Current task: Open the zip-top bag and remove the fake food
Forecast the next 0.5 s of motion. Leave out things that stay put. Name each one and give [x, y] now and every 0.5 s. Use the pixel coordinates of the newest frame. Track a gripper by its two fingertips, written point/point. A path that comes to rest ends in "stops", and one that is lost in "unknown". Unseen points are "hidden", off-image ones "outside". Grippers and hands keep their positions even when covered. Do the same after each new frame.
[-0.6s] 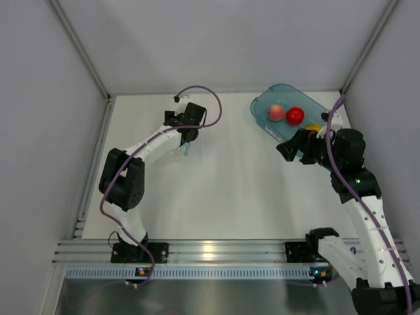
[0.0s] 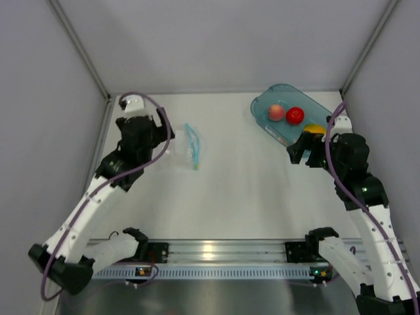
robot's left gripper: [142, 129]/[167, 122] [109, 158]/[137, 152]
robot's right gripper: [288, 147]/[313, 148] [298, 154]/[326, 153]

